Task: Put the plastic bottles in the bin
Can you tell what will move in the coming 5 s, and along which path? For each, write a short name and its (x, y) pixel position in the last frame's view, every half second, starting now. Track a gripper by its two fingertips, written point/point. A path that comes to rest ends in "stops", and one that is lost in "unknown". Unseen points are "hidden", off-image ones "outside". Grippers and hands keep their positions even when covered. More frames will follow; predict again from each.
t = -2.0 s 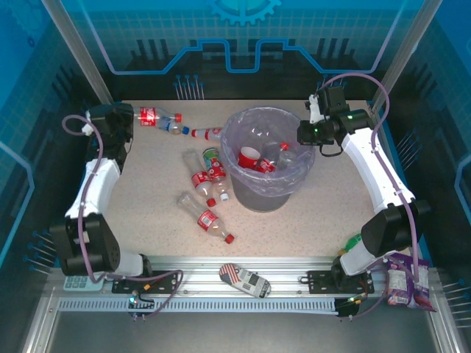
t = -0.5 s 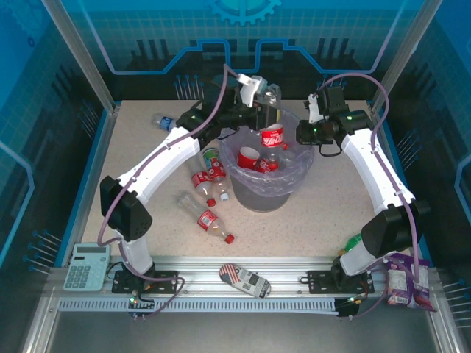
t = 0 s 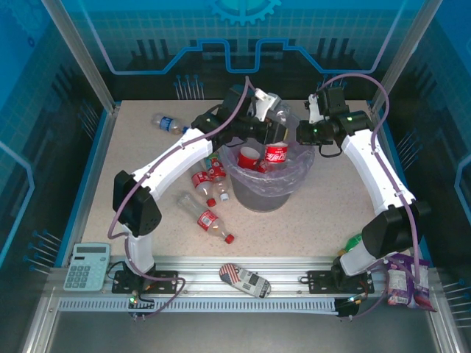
clear cola bottle with red label: (277, 141) (276, 142) (257, 138) (245, 146) (246, 149) (248, 152) stops
robot's left gripper: (279, 130)/(286, 133) (280, 132)/(287, 135) (254, 120)/(263, 124) (245, 129)/(253, 133) (247, 133)/(259, 140) (248, 132)/(266, 142) (239, 120)/(258, 126) (169, 111)/(188, 100) (160, 126)/(172, 108) (162, 133)/(174, 117) (164, 133)/(171, 123)

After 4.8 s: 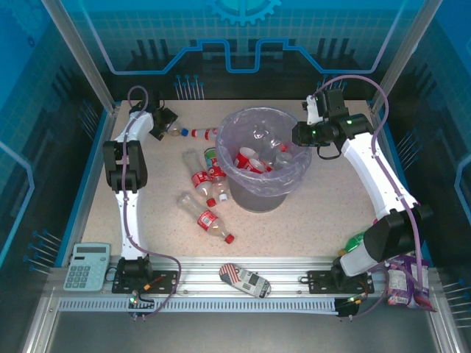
clear cola bottle with red label: (248, 153) (248, 153) (248, 153) (248, 153) (248, 153) (248, 154) (249, 156) (249, 156) (249, 157) (257, 157) (277, 154)
clear bottle with blue label: (169, 126) (166, 132) (163, 114) (190, 79) (237, 103) (251, 132) (246, 147) (243, 151) (240, 154) (248, 154) (266, 152)
grey bin with plastic liner: (262, 158) (262, 158) (262, 158) (262, 158) (262, 158) (263, 158) (263, 158) (263, 159) (264, 159) (272, 159) (291, 157)
robot's left gripper: (163, 134)/(172, 121) (162, 136)/(168, 127) (151, 118)/(156, 108) (174, 78)/(183, 73) (239, 101)/(248, 104) (249, 131)/(257, 135) (246, 134)/(264, 144) (252, 126)/(267, 134) (219, 102)/(241, 108) (183, 127)/(204, 120) (171, 172)/(193, 160)
robot's right gripper: (294, 137)/(300, 137) (295, 137)/(300, 137) (288, 132)/(303, 133) (294, 135)/(305, 136) (299, 138)/(303, 138) (300, 138)/(304, 138) (300, 138)/(304, 138) (300, 137)/(304, 138) (301, 137)/(304, 137) (310, 136)/(312, 136) (330, 137)/(333, 138)

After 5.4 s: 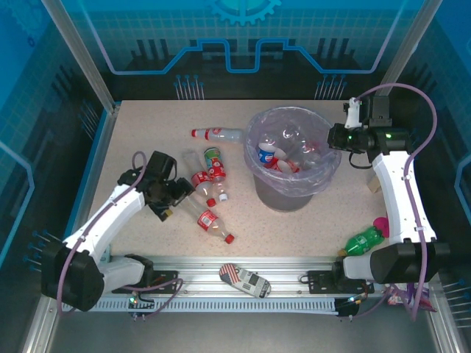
clear cola bottle with red label: (277, 154) (276, 154) (276, 154) (271, 155) (262, 157) (253, 159) (249, 159) stops
clear bottle with blue label: (266, 152) (265, 151) (265, 151) (260, 152) (251, 155) (242, 158) (238, 158) stops
clear cola bottle with red label: (205, 217) (207, 215) (206, 215) (200, 191) (190, 149) (181, 108) (232, 110) (268, 129) (273, 146) (269, 149) (255, 146)
grey bin with plastic liner: (291, 157) (290, 157) (290, 157) (284, 158) (275, 159) (267, 161) (263, 162) stops
robot's left gripper: (172, 212)/(190, 195) (180, 219)/(193, 200) (187, 216)/(198, 201) (181, 209)/(190, 196) (154, 175)/(160, 167) (148, 93)/(154, 88) (236, 79)/(242, 78) (270, 110)/(275, 113) (277, 132)/(282, 137) (278, 136)/(282, 140) (251, 116)/(256, 119)
robot's right gripper: (331, 137)/(333, 137) (330, 137)/(332, 138) (329, 137)/(332, 137) (328, 137)/(330, 137) (314, 137)/(316, 138) (303, 136)/(305, 136) (298, 136)/(300, 136) stops

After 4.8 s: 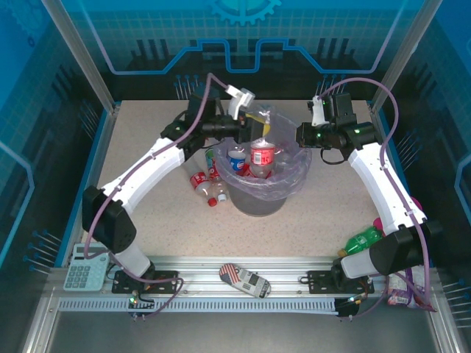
clear bottle with blue label: (236, 158) (236, 158) (235, 159) (235, 159) (235, 159) (234, 159) (234, 159) (233, 159) (234, 158) (238, 156) (244, 153)
clear cola bottle with red label: (261, 146) (244, 146) (246, 154) (249, 147) (252, 140) (250, 150) (250, 151) (250, 151) (253, 149) (258, 147) (264, 146)
grey bin with plastic liner: (261, 162) (261, 162) (261, 162) (261, 162) (261, 162) (261, 162) (260, 161) (260, 161) (261, 160) (265, 159) (271, 157)
robot's left gripper: (263, 124)/(268, 128) (246, 127)/(252, 131) (249, 139)/(255, 145) (252, 135)/(258, 141) (257, 121)/(264, 124) (256, 133)/(263, 135) (251, 129)/(269, 137) (252, 118)/(261, 122) (260, 122)/(267, 125) (258, 121)/(274, 128) (231, 102)/(253, 110)
robot's right gripper: (298, 136)/(300, 136) (298, 136)/(300, 136) (298, 135)/(300, 136) (298, 135)/(300, 136) (298, 135)/(300, 135) (298, 135)/(300, 136) (297, 135)/(299, 135) (297, 135)/(299, 135) (298, 135)/(300, 135) (300, 134)/(302, 135) (310, 135)/(312, 135)

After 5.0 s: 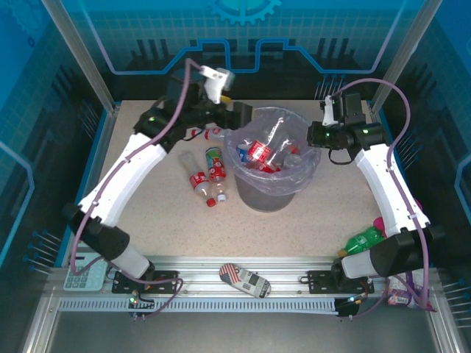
clear bottle with blue label: (244, 153) (260, 152) (261, 152) (261, 152) (254, 154) (250, 154) stops
clear cola bottle with red label: (264, 146) (280, 144) (282, 144) (281, 145) (274, 146) (270, 146) stops
clear cola bottle with red label: (197, 178) (197, 178) (195, 178) (194, 178) (193, 176) (190, 163) (205, 117) (252, 100) (287, 130) (289, 151) (288, 157)
grey bin with plastic liner: (271, 157) (286, 158) (288, 158) (288, 158) (281, 158) (276, 158) stops
robot's left gripper: (230, 102)/(251, 110) (180, 155)/(203, 149) (182, 176)/(200, 167) (185, 178)/(197, 170) (185, 177)/(197, 170) (181, 161)/(191, 157) (179, 103)/(189, 102) (254, 93)/(262, 98) (286, 125)/(292, 132) (289, 144)/(295, 154) (289, 147)/(298, 162)
robot's right gripper: (310, 135)/(312, 135) (327, 140)/(329, 140) (331, 140)/(333, 141) (329, 139)/(331, 140) (320, 137)/(322, 138) (309, 135)/(317, 137) (319, 129)/(333, 132) (318, 143)/(329, 146) (322, 143)/(334, 147) (329, 139)/(340, 143) (327, 123)/(336, 126)

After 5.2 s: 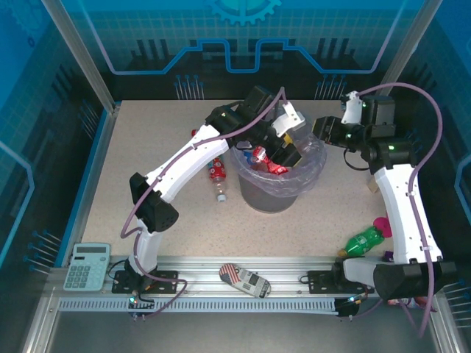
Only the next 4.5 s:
bottle with red and green label: (216, 173) (216, 173) (216, 173) (216, 173) (214, 175) (212, 174) (207, 137) (213, 104) (240, 109) (261, 115)
robot's left gripper: (291, 145)/(300, 159) (252, 111)/(266, 119) (199, 132)/(219, 130) (197, 170)/(216, 163) (204, 178)/(220, 172) (207, 176)/(218, 172) (204, 137)/(216, 136) (211, 92)/(224, 97) (253, 96)/(264, 102) (259, 112)/(270, 117)
robot's right gripper: (315, 126)/(322, 128) (309, 130)/(315, 132) (328, 130)/(337, 133) (321, 137)/(329, 141) (320, 136)/(328, 139) (318, 136)/(325, 139) stops

